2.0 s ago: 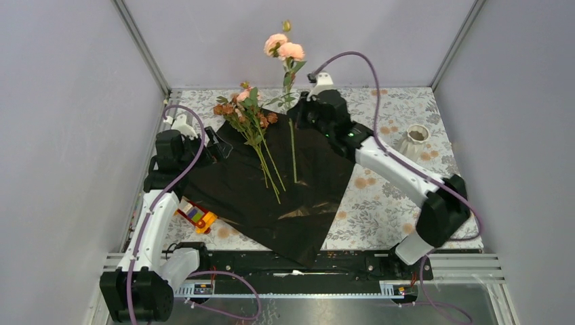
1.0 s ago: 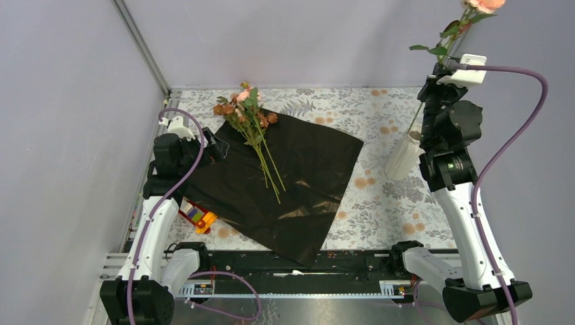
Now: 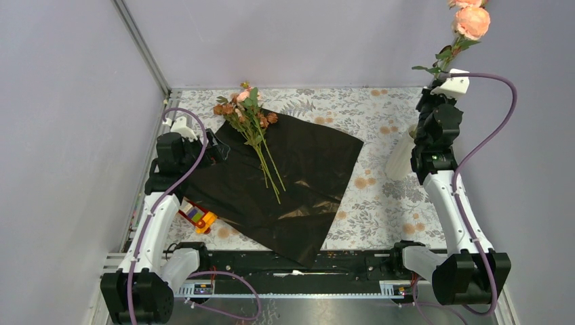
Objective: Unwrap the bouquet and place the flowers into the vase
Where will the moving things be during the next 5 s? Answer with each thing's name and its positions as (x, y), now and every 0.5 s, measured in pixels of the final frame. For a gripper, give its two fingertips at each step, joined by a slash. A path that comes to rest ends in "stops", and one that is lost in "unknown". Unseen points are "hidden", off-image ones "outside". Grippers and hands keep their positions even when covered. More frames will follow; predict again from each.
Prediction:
peach rose stem with two blooms and a bud: (447, 64) (444, 76) (440, 87) (436, 101) stops
robot's left gripper: (206, 153)/(227, 147) (207, 154)/(229, 148) (208, 154)/(229, 148) (209, 154)/(230, 148) (210, 154)/(231, 148) (209, 153)/(231, 147) (206, 153)/(227, 146) (205, 147)/(227, 141) (207, 144)/(229, 139) (212, 143)/(233, 138) (213, 144)/(234, 140)
robot's right gripper: (438, 82)/(438, 82) (429, 106)/(429, 106) (424, 117)/(424, 117) (420, 121)/(426, 122) (417, 123)/(430, 127) (413, 124)/(434, 131) (397, 126)/(416, 131) (317, 132)/(333, 130) (270, 131)/(282, 128) (263, 137)/(272, 136) (261, 145)/(267, 145)

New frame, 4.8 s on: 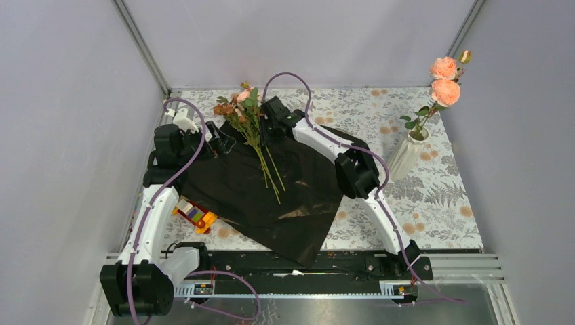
leafy pale pink rose stem: (259, 130) (259, 130) (259, 130) (262, 130) (263, 126) (261, 106) (243, 107) (243, 118) (253, 124) (262, 131) (281, 125)
robot's left gripper: (213, 145)/(234, 140) (213, 144)/(234, 140) (213, 144)/(234, 140) (213, 145)/(234, 140) (212, 145)/(232, 139) (217, 140)/(236, 134) (251, 127)/(260, 124) (261, 133)/(261, 133) (268, 145)/(268, 145) (280, 157)/(280, 157) (276, 153)/(285, 160)
robot's right gripper: (261, 145)/(268, 144) (262, 145)/(267, 144) (265, 148)/(268, 148) (265, 147)/(265, 147) (268, 144)/(268, 144) (268, 127)/(268, 127) (253, 145)/(253, 145) (254, 154)/(263, 148) (265, 148)/(280, 137) (259, 145)/(266, 141) (266, 139)/(266, 139)

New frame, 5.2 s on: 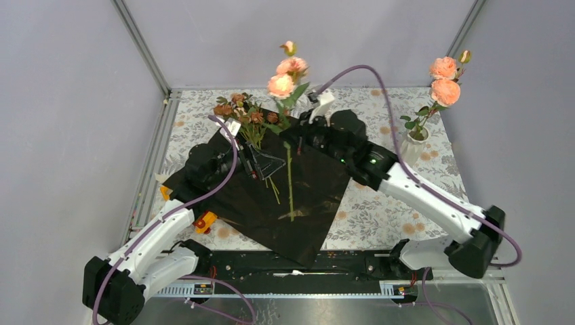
leafy pale pink rose stem: (288, 122) (375, 77) (450, 40) (443, 60) (432, 77) (427, 89) (425, 97) (424, 101) stops
robot's left gripper: (272, 153)/(284, 160) (220, 148)/(239, 144) (211, 151)/(231, 146) (209, 151)/(230, 146) (209, 153)/(230, 148) (209, 153)/(230, 148) (209, 153)/(230, 148) (210, 153)/(230, 148) (210, 154)/(231, 149) (237, 162)/(252, 153) (251, 163)/(258, 157)
robot's right gripper: (282, 133)/(282, 133) (377, 83)/(377, 83) (450, 44)/(450, 44) (433, 68)/(433, 68) (421, 89)/(421, 89) (416, 107)/(416, 107) (415, 113)/(416, 113) (408, 119)/(417, 120) (404, 121)/(428, 123) (400, 129)/(420, 134) (377, 143)/(392, 146)

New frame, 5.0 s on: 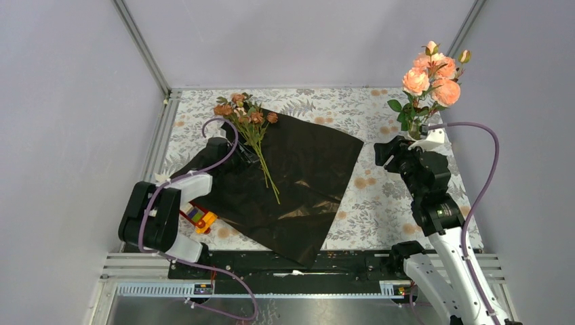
brown rose stem: (246, 135) (246, 135) (246, 135) (246, 135) (246, 135) (246, 135) (246, 135) (245, 135) (239, 132) (242, 120) (255, 106)
robot's left gripper: (252, 163)/(258, 157) (257, 157)/(260, 154) (258, 156)/(258, 155) (256, 154)/(256, 154) (252, 151)/(254, 150) (256, 162)/(259, 159) (258, 159)/(260, 157) (260, 156)/(260, 156) (254, 151)/(254, 151) (246, 149)/(246, 149) (258, 145)/(258, 145)
robot's right gripper: (375, 144)/(390, 146) (371, 145)/(386, 147) (371, 145)/(386, 147) (371, 145)/(386, 147) (370, 146)/(385, 148) (370, 147)/(385, 149) (370, 147)/(385, 149) (371, 147)/(386, 150) (372, 148)/(387, 150) (372, 149)/(388, 151) (353, 151)/(371, 148)

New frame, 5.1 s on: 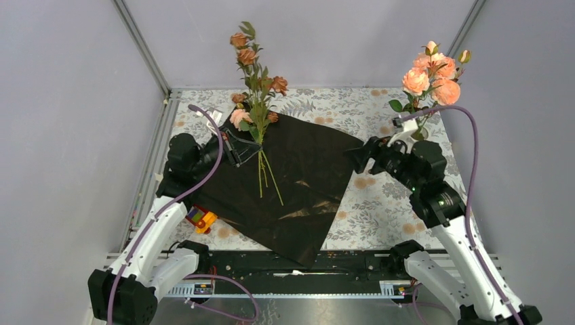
brown rose stem: (257, 103) (268, 94) (273, 92) (276, 93) (274, 94) (283, 92) (326, 79) (406, 58) (467, 51) (494, 54) (473, 60)
robot's left gripper: (261, 145)/(261, 145) (267, 147)/(267, 147) (274, 151)/(274, 151) (276, 150)/(276, 150) (276, 149)/(276, 149) (276, 144)/(279, 150) (235, 133)/(251, 138) (206, 139)/(228, 137) stops
robot's right gripper: (344, 152)/(361, 147) (289, 148)/(300, 140) (273, 141)/(280, 135) (270, 143)/(273, 140) (271, 140)/(271, 140) (273, 140)/(273, 140) (325, 132)/(325, 132) (397, 105)/(397, 105) (457, 91)/(457, 91) (465, 81)/(465, 81) (444, 94)/(444, 94)

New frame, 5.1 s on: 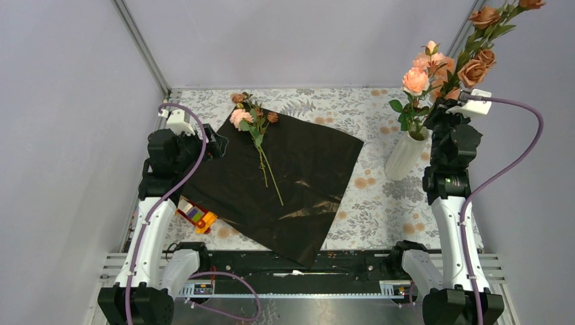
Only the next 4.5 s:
brown rose stem: (471, 61) (453, 76) (448, 89) (445, 101) (441, 112) (440, 119) stops
robot's left gripper: (203, 141)/(226, 139) (204, 141)/(226, 139) (206, 141)/(228, 139) (208, 143)/(230, 141) (208, 142)/(230, 140) (209, 142)/(230, 140) (209, 142)/(231, 140) (234, 158)/(252, 152) (256, 168)/(271, 160) (265, 168)/(276, 163)
robot's right gripper: (441, 97)/(441, 97) (426, 114)/(426, 114) (420, 126)/(420, 126) (416, 132)/(417, 132) (406, 132)/(417, 135) (400, 133)/(418, 138) (406, 146)/(424, 152) (374, 161)/(388, 165) (349, 172)/(362, 173) (329, 172)/(342, 169)

